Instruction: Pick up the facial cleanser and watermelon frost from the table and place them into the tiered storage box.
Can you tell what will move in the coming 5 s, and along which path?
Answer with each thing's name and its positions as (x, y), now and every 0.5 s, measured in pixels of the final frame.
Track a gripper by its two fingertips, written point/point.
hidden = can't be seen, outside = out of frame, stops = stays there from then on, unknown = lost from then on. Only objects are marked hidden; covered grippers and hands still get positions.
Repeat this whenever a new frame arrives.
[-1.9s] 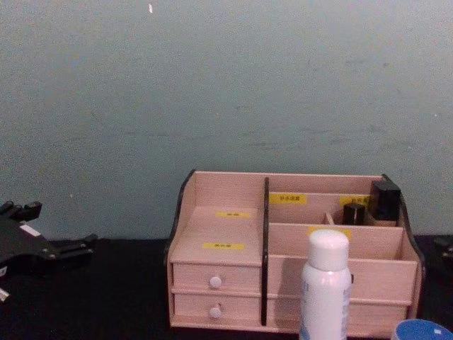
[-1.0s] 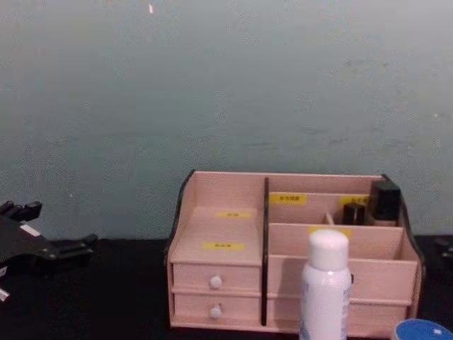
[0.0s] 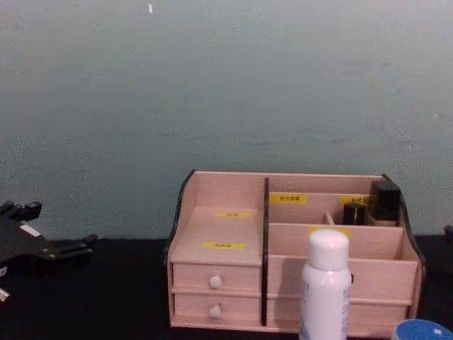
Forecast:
robot's right gripper: (452, 233)/outside outside (445, 287)/outside (403, 323)/(429, 266) (370, 332)/(397, 282) (337, 321)/(367, 277) (316, 312)/(349, 273) (308, 308)/(341, 272) (304, 312)/(336, 277) (304, 311)/(336, 276) (308, 306)/(331, 280)

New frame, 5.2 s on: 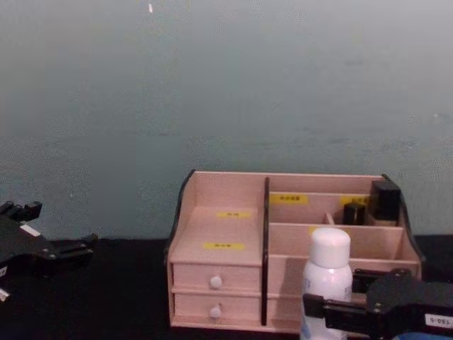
white spray bottle: (327, 305) (328, 305) (337, 256) (337, 179) (326, 149) (319, 160) (317, 175) (315, 191) (314, 200) (314, 200) (307, 201)
robot's right gripper: (310, 303)/(329, 282) (311, 303)/(330, 282) (321, 273)/(338, 254) (324, 153)/(345, 143) (308, 142)/(331, 133) (304, 152)/(327, 144) (302, 172)/(324, 163) (299, 191)/(321, 182) (300, 197)/(322, 188) (300, 197)/(322, 188) (294, 199)/(328, 186)

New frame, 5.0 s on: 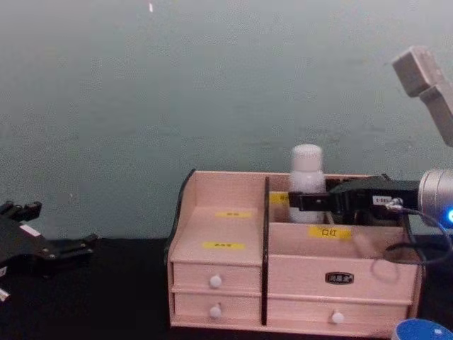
robot's right gripper: (294, 199)/(328, 186) (293, 198)/(330, 183) (311, 172)/(349, 160) (352, 185)/(388, 170) (396, 254)/(428, 227) (415, 311)/(445, 278) outside/(446, 303) outside/(445, 316) outside/(442, 331) outside/(440, 329) outside/(441, 328)

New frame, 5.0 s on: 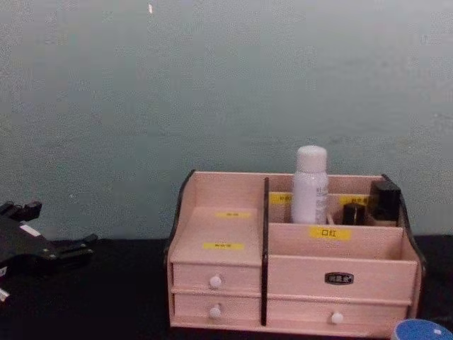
clear jar with blue lid: (422, 338) (422, 338) (422, 338) (413, 336) (375, 306) (322, 262) (285, 233) (257, 214) (239, 209) (228, 213) (226, 216)
robot's right gripper: outside/(441, 328) outside/(437, 331) outside/(435, 332) outside/(428, 336) (371, 307)/(389, 281) (312, 253)/(334, 232) (273, 215)/(297, 197) (244, 198)/(270, 185) (225, 194)/(251, 182) (214, 205)/(240, 194) (217, 207)/(244, 196)

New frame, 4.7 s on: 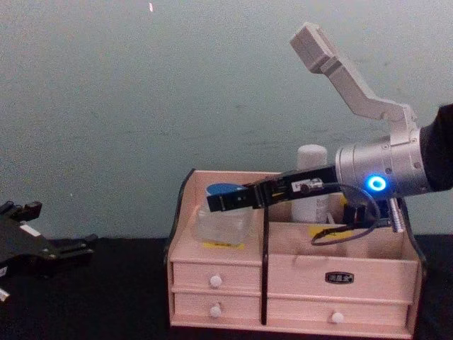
robot's right gripper: (214, 204)/(240, 193) (218, 208)/(245, 197) (219, 208)/(245, 197) (215, 210)/(251, 196) (216, 202)/(252, 188) (230, 170)/(267, 157) (297, 197)/(327, 180) (407, 172)/outside outside outside outside

